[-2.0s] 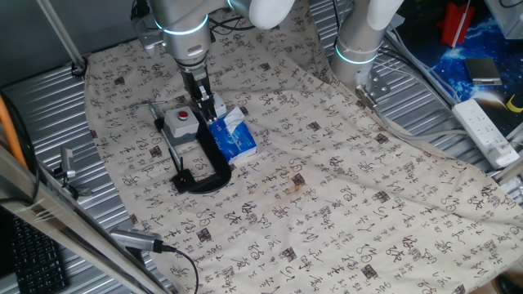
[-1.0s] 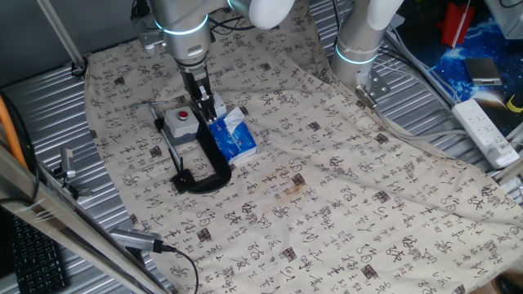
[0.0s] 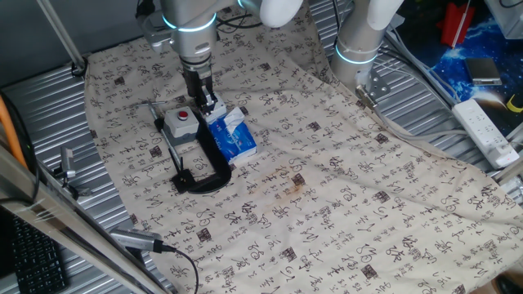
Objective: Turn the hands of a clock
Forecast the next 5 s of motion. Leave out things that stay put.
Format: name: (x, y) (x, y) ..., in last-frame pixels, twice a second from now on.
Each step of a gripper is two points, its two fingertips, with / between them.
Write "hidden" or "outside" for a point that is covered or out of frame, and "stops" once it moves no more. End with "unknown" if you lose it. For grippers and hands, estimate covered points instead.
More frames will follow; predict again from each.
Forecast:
gripper: (205, 115)/(197, 103) (203, 108)/(203, 108) (204, 108)/(204, 108) (203, 108)/(203, 108) (204, 108)/(204, 108) (204, 109)/(204, 109) (205, 123)/(205, 123) (208, 136)/(208, 136) (209, 150)/(209, 150) (210, 155)/(210, 155) (209, 161)/(209, 161)

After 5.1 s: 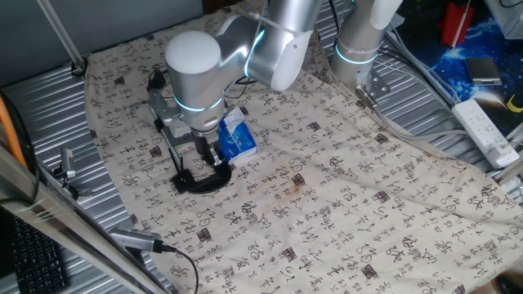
gripper: (209, 162)/(209, 162) (209, 165)/(209, 165) (209, 167)/(209, 167) (209, 170)/(209, 170) (210, 170)/(210, 170) (209, 170)/(209, 170) (209, 171)/(209, 171) stops

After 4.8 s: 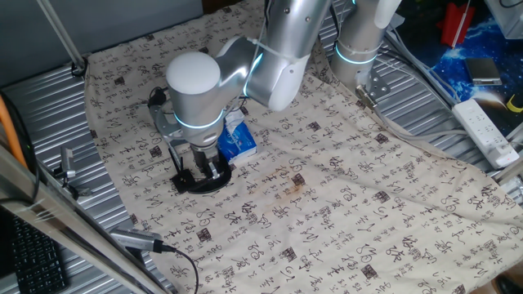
gripper: (207, 174)/(207, 174) (206, 175)/(206, 175) (205, 178)/(205, 178) (203, 180)/(203, 180) (202, 183)/(202, 183) (200, 186)/(200, 186) (198, 189)/(198, 189) (198, 191)/(198, 191) (197, 194)/(197, 194) (196, 197)/(196, 197) (195, 200)/(195, 200)

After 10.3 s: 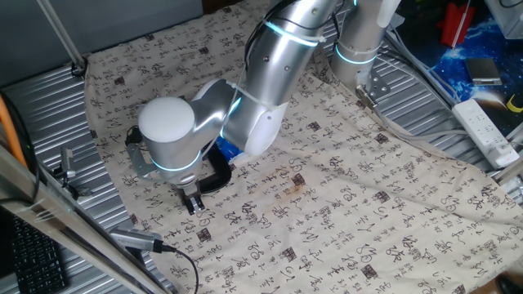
gripper: (191, 204)/(191, 204) (188, 207)/(188, 207) (184, 206)/(184, 206) (180, 205)/(180, 205) (176, 205)/(176, 205) (173, 205)/(173, 205) (169, 205)/(169, 205) (165, 203)/(165, 203) (163, 201)/(163, 201) (160, 199)/(160, 199) (159, 197)/(159, 197)

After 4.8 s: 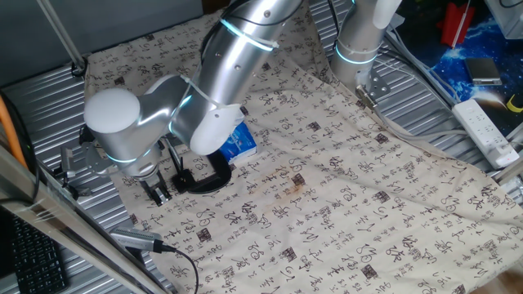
gripper: (159, 198)/(159, 198) (158, 196)/(158, 196) (156, 193)/(156, 193) (155, 191)/(155, 191) (156, 189)/(156, 189) (156, 186)/(156, 186) (157, 182)/(157, 182) (158, 179)/(158, 179) (159, 176)/(159, 176) (161, 173)/(161, 173) (163, 171)/(163, 171)

